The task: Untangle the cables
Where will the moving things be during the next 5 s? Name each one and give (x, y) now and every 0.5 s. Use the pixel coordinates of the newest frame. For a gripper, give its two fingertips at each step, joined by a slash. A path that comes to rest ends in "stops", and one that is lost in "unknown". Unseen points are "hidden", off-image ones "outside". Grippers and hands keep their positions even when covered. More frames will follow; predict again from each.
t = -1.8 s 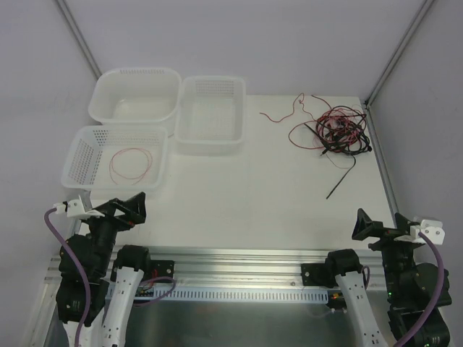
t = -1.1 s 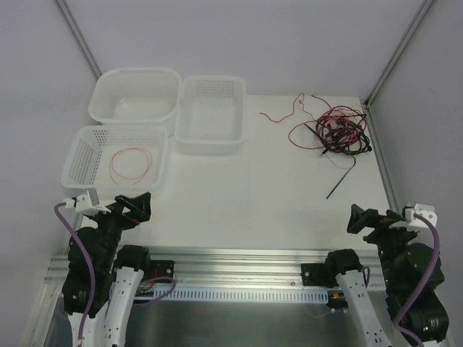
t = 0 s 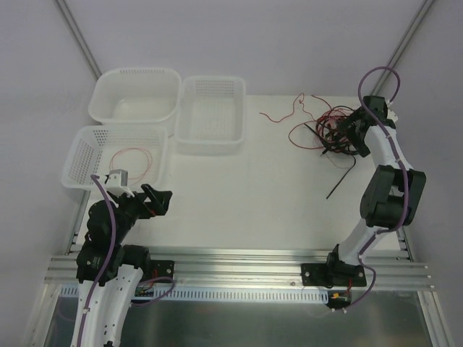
tangle of black and pink cables: (340, 134) (336, 135) (312, 165) (282, 196) (278, 207) (285, 205) (285, 205) (287, 206) (290, 207) (286, 211) (282, 214)
red wire: (300, 112) (300, 112) (294, 128) (252, 165) (232, 186) (233, 188) (234, 189) (235, 189) (235, 184) (231, 178) (227, 172)
red wire: (316, 128) (315, 127) (295, 156) (261, 200) (250, 214) (254, 210) (254, 210) (254, 208) (254, 205) (252, 209) (249, 212)
robot's left gripper: (147, 192)/(170, 191) (148, 192)/(171, 190) (152, 193)/(174, 192) (162, 194)/(183, 194) (177, 200)/(195, 199) (207, 184)/(232, 186) (228, 181)/(236, 182) (231, 179)/(232, 179) (219, 166)/(220, 166) (176, 132)/(177, 132) (229, 140)/(229, 140)
robot's right gripper: (343, 133)/(359, 151) (338, 150)/(341, 154) (322, 179)/(324, 180) (287, 219)/(289, 219) (309, 215)/(323, 216) (304, 207)/(331, 208) (307, 208)/(333, 207) (290, 214)/(314, 212) (298, 220)/(315, 225) (304, 214)/(322, 221) (286, 196)/(298, 189)

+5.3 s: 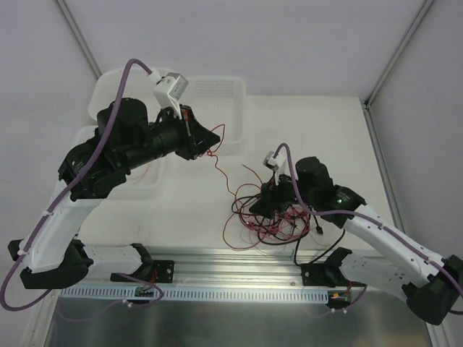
red wire: (224, 168) (239, 165) (254, 162) (253, 162) (240, 166) (227, 169) (226, 172) (219, 168) (196, 138) (169, 100) (144, 69)
robot's left gripper: (219, 137)/(220, 137) (213, 134)/(214, 134) (189, 155)/(215, 160) (177, 178)/(205, 183) (178, 186)/(202, 194) (186, 176)/(209, 191) (209, 164)/(226, 174) (215, 156)/(215, 156) (193, 79)/(194, 79) (145, 1)/(146, 1) (112, 14)/(112, 14)
robot's right gripper: (250, 209)/(257, 198) (233, 212)/(233, 211) (248, 169)/(248, 169) (299, 108)/(300, 108) (281, 97)/(281, 97) (231, 144)/(231, 144) (224, 153)/(224, 153) (226, 167)/(241, 154) (274, 187)/(296, 168) (282, 210)/(305, 195) (278, 214)/(300, 199)

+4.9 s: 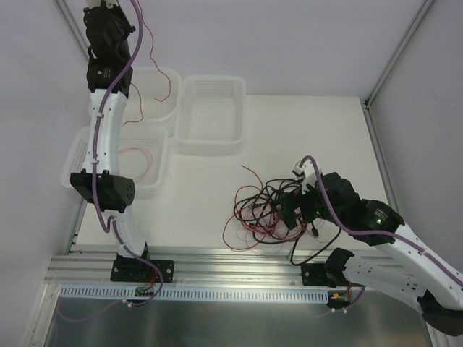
red wire: (145, 67) (146, 85) (150, 102) (150, 111) (150, 111) (150, 111) (150, 110) (152, 101) stops
robot's left gripper: (114, 7)/(115, 7) (120, 44)/(121, 44) (132, 89)/(135, 88) (119, 99)/(140, 91) (134, 129)/(155, 118) (144, 138)/(155, 132) (150, 130)/(151, 129) (137, 76)/(143, 74) (132, 93)/(157, 85) (176, 149)/(199, 147) (200, 226)/(223, 227)
robot's right gripper: (278, 213)/(301, 199) (276, 214)/(298, 200) (276, 216)/(298, 202) (277, 216)/(299, 202) (280, 217)/(302, 204) (280, 217)/(302, 203) (280, 217)/(302, 204) (280, 217)/(302, 204) (281, 218)/(304, 205) (270, 227)/(291, 215) (258, 232)/(278, 220)

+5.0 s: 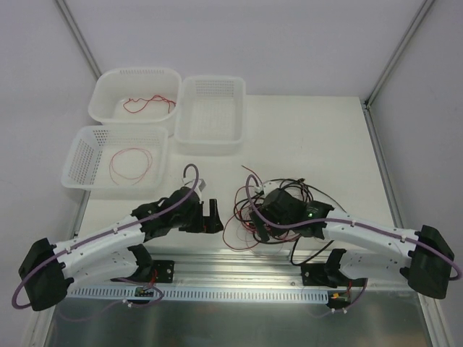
tangle of black and pink cables: (280, 215) (283, 214) (287, 213) (288, 212) (291, 210) (293, 210) (287, 213) stops
red wire: (247, 213) (247, 213) (250, 210) (249, 209) (233, 193) (207, 164) (206, 146) (211, 141) (217, 184) (217, 225) (219, 229)
robot's left gripper: (200, 225)/(222, 226) (213, 225)/(236, 227) (223, 221)/(239, 223) (234, 219)/(235, 219) (212, 186)/(212, 186) (173, 140)/(174, 140) (201, 104)/(202, 105) (192, 92)/(193, 92) (216, 156)/(217, 156) (211, 208)/(212, 208) (216, 214)/(222, 218)
robot's right gripper: (259, 233)/(279, 220) (271, 217)/(274, 216) (278, 215)/(279, 215) (280, 216)/(281, 216) (298, 209)/(299, 210) (303, 206)/(319, 210) (283, 197)/(301, 191) (256, 207)/(267, 193) (250, 213)/(264, 198) (270, 222)/(286, 209) (272, 224)/(289, 211)

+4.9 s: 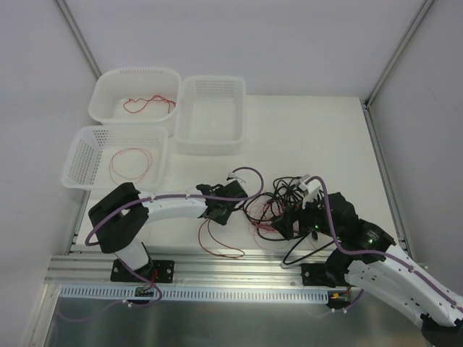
red wire: (219, 229) (218, 230) (218, 230) (218, 230) (218, 224) (213, 184) (183, 121) (152, 94) (149, 102) (148, 108) (148, 108)
robot's left gripper: (216, 215)/(222, 218) (214, 209)/(223, 215) (213, 210)/(221, 217) (219, 211)/(222, 213) (219, 212)/(219, 212) (212, 160)/(213, 160) (171, 80)/(171, 80) (129, 56)/(129, 56) (128, 76)/(131, 75) (123, 94)/(145, 87) (186, 121)/(212, 122)
robot's right gripper: (272, 224)/(289, 211) (273, 224)/(289, 211) (273, 224)/(290, 211) (275, 225)/(291, 213) (275, 225)/(292, 213) (282, 221)/(300, 210) (283, 222)/(302, 211) (279, 224)/(297, 212) (274, 226)/(293, 214) (277, 222)/(298, 211) (297, 211)/(324, 209)

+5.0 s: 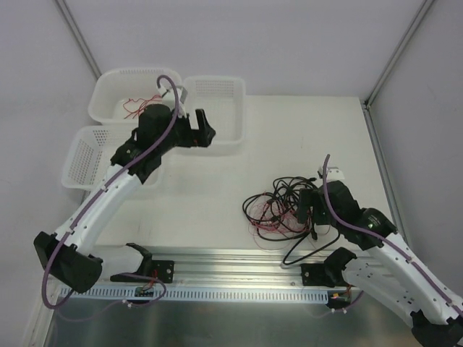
tangle of black and pink cables: (287, 213) (287, 213) (286, 211) (272, 182) (271, 183) (284, 192) (291, 208) (287, 217) (289, 221) stops
robot's left gripper: (189, 129)/(215, 131) (220, 219)/(243, 227) (213, 219)/(237, 224) (203, 207)/(226, 211) (207, 209)/(232, 215) (222, 196)/(247, 204) (217, 194)/(242, 202) (222, 200)/(246, 210) (233, 216)/(256, 219) (241, 202)/(258, 202) (250, 203)/(251, 203)
robot's right gripper: (298, 211)/(325, 210) (293, 204)/(307, 203) (286, 187)/(286, 186) (294, 146)/(295, 146) (311, 200)/(311, 200) (349, 134)/(350, 134) (339, 134)/(340, 134) (346, 191)/(354, 193) (310, 200)/(332, 201) (297, 212)/(320, 210) (295, 215)/(318, 212)

